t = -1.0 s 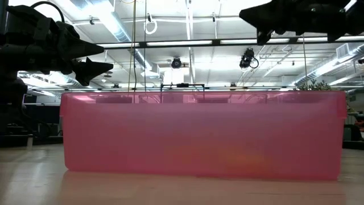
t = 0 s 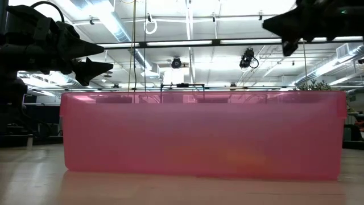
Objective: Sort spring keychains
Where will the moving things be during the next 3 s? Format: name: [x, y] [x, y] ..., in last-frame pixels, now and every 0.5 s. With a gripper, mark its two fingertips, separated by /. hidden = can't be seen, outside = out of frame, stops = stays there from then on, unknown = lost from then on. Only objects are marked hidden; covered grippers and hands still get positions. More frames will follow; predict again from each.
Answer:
right gripper: [263, 24]/[285, 56] [287, 29]/[306, 63] [300, 39]/[318, 70] [298, 57]/[319, 78] [296, 67]/[319, 83] stops

